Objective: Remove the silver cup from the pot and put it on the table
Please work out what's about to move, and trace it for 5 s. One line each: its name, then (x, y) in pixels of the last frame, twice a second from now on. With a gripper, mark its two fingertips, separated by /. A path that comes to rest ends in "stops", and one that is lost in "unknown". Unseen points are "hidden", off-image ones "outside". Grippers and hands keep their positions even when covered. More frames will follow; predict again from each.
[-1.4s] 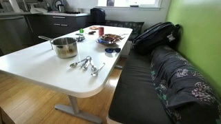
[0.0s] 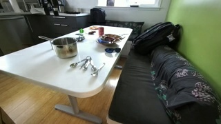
small silver cup: hidden hidden hidden hidden hidden hidden hidden hidden hidden (70, 37) (76, 34)
black robot gripper: (48, 15)/(57, 15) (52, 23)/(62, 23) (57, 32)/(68, 32) (61, 40)/(73, 40) (63, 46)/(73, 46) (65, 52)/(73, 51) (66, 52)/(72, 51) (67, 51)/(70, 51) (67, 46)/(70, 45) (71, 35)/(73, 34) (79, 31)/(81, 30)

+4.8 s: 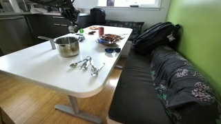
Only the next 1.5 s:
small silver cup: (73, 29) (80, 39) (81, 42) (84, 50)
black robot gripper: (75, 26)/(77, 25) (83, 37)/(86, 36) (85, 40)/(87, 39) (88, 48)/(90, 47)

